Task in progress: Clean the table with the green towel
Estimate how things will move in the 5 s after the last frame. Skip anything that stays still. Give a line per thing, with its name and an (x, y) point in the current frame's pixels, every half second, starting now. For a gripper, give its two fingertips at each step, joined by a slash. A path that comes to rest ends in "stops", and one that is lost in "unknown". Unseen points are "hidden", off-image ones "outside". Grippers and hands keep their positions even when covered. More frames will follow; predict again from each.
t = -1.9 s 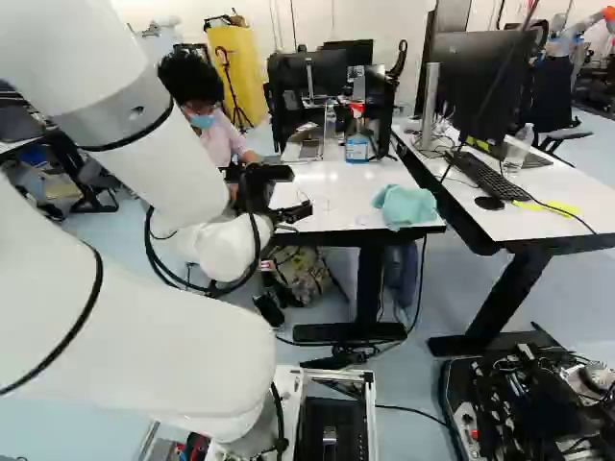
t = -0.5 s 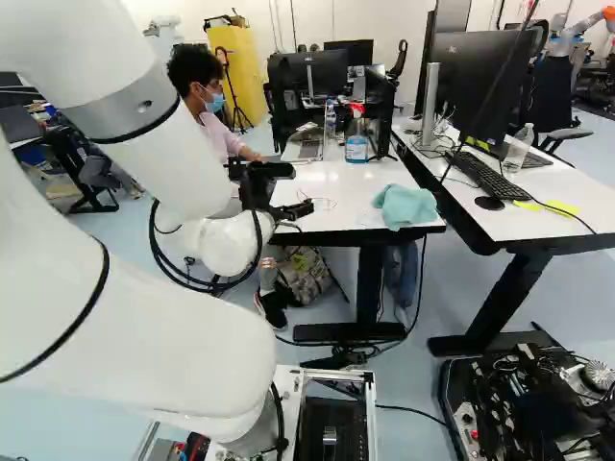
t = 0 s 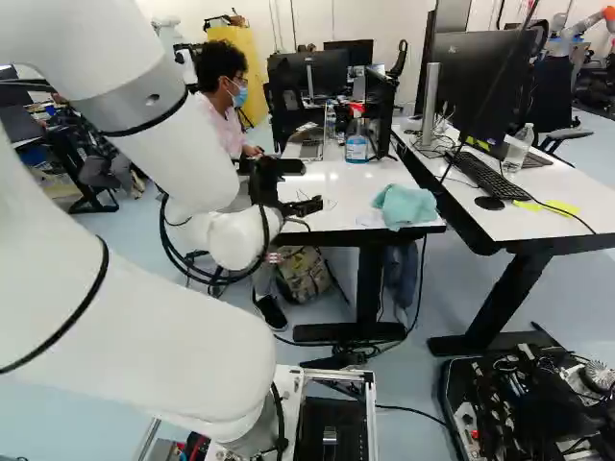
robot's right gripper: (277, 205)/(319, 207) (292, 194)/(335, 197) (309, 193)/(351, 199) (326, 192)/(368, 199) (343, 190)/(386, 199) (360, 190)/(403, 201) (376, 195)/(419, 207) (386, 198)/(429, 211) (385, 205)/(426, 218) (385, 206)/(426, 219) (393, 208)/(419, 217)

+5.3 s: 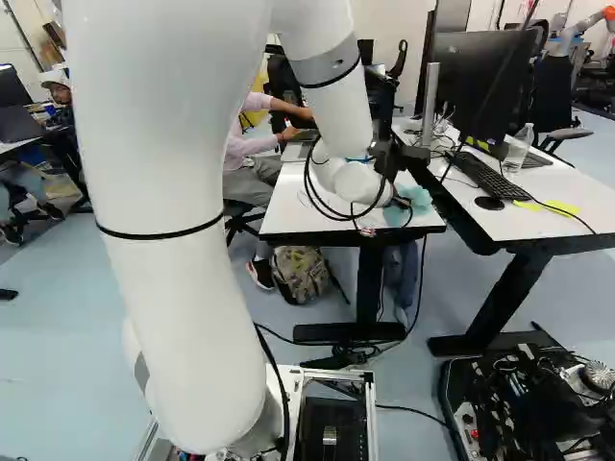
green towel: (405, 205) (400, 202) (392, 202) (390, 205) (390, 207) (390, 207) (388, 208) (375, 210) (363, 212) (355, 215) (355, 219)
robot's right gripper: (403, 211)/(410, 214) (399, 206)/(405, 208) (389, 209)/(394, 210) (389, 210)/(394, 212) (388, 213)/(394, 215) (388, 214)/(393, 215) (387, 214)/(392, 216) (376, 219)/(381, 220) (360, 220)/(365, 222) (346, 220)/(351, 221) (351, 227)/(356, 228)

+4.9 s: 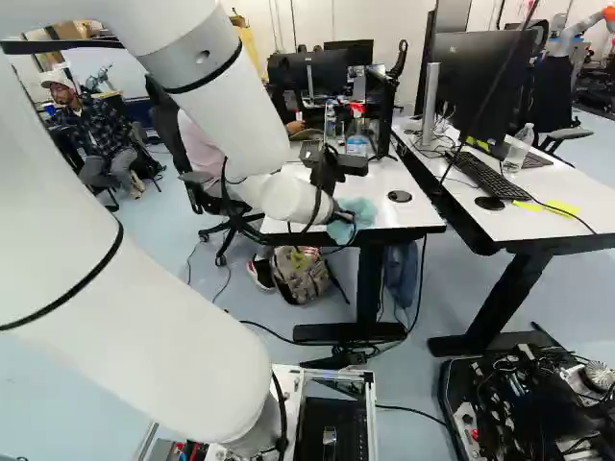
green towel: (352, 219) (366, 220) (378, 218) (371, 212) (358, 213) (359, 218) (373, 215) (386, 213) (385, 203) (382, 193) (370, 190)
robot's right gripper: (348, 226)/(354, 227) (364, 228)/(370, 229) (379, 225)/(384, 226) (368, 218)/(373, 219) (353, 219)/(358, 220) (357, 226)/(362, 227) (374, 225)/(379, 227) (383, 220)/(389, 222) (384, 210)/(390, 212) (381, 198)/(386, 199) (368, 198)/(374, 199)

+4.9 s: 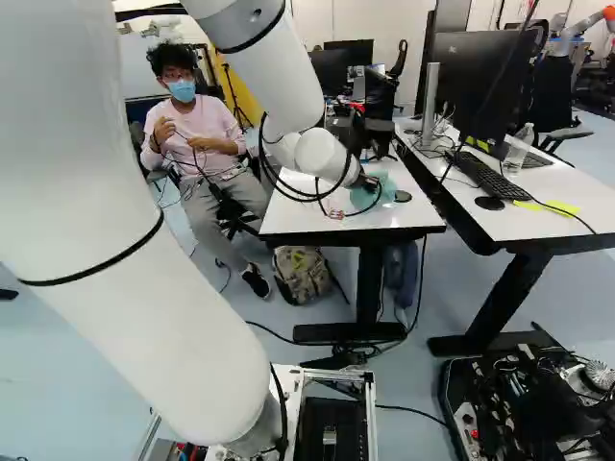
green towel: (372, 190) (360, 188) (351, 186) (347, 189) (343, 191) (342, 193) (341, 195) (338, 196) (327, 193) (314, 190) (301, 187)
robot's right gripper: (371, 197)/(376, 198) (359, 195)/(364, 196) (349, 192)/(354, 192) (343, 190)/(348, 190) (340, 195)/(345, 195) (340, 200)/(345, 201) (340, 202)/(345, 203) (338, 204)/(342, 205) (324, 201)/(329, 202) (312, 197)/(316, 197) (300, 195)/(304, 195)

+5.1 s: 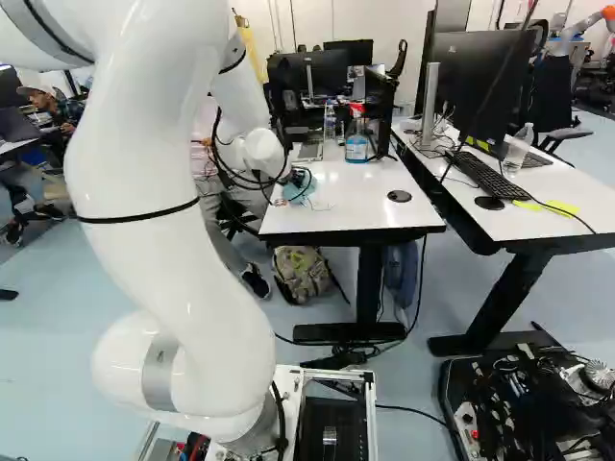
green towel: (299, 186) (292, 191) (299, 197) (311, 201) (324, 204) (335, 202) (335, 194) (323, 191) (311, 192) (311, 197) (319, 202)
robot's right gripper: (297, 195)/(302, 195) (291, 200)/(296, 200) (298, 206)/(303, 206) (309, 212)/(314, 212) (323, 213)/(328, 213) (336, 209)/(341, 210) (334, 202)/(338, 203) (322, 199)/(326, 200) (308, 200)/(313, 200) (306, 206)/(311, 206) (317, 211)/(322, 211)

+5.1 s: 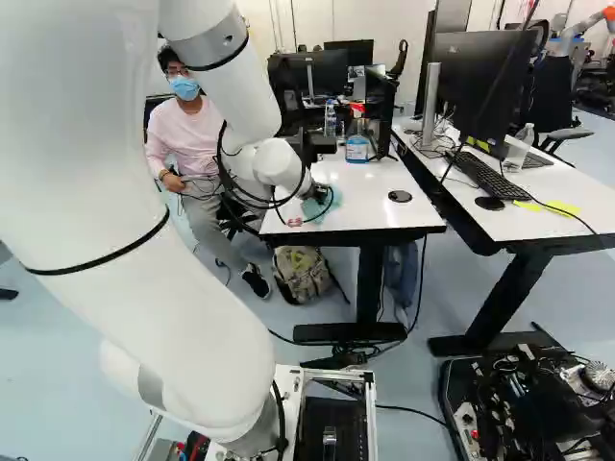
green towel: (321, 203) (330, 200) (337, 196) (350, 190) (365, 183) (380, 180) (395, 183) (402, 194) (405, 205) (401, 212) (401, 212)
robot's right gripper: (320, 211)/(325, 211) (328, 209)/(332, 210) (336, 203)/(341, 204) (348, 197)/(353, 198) (364, 189)/(369, 190) (379, 186)/(384, 188) (393, 191)/(399, 192) (409, 191)/(415, 192) (398, 186)/(426, 195) (390, 182)/(434, 195) (382, 182)/(425, 195)

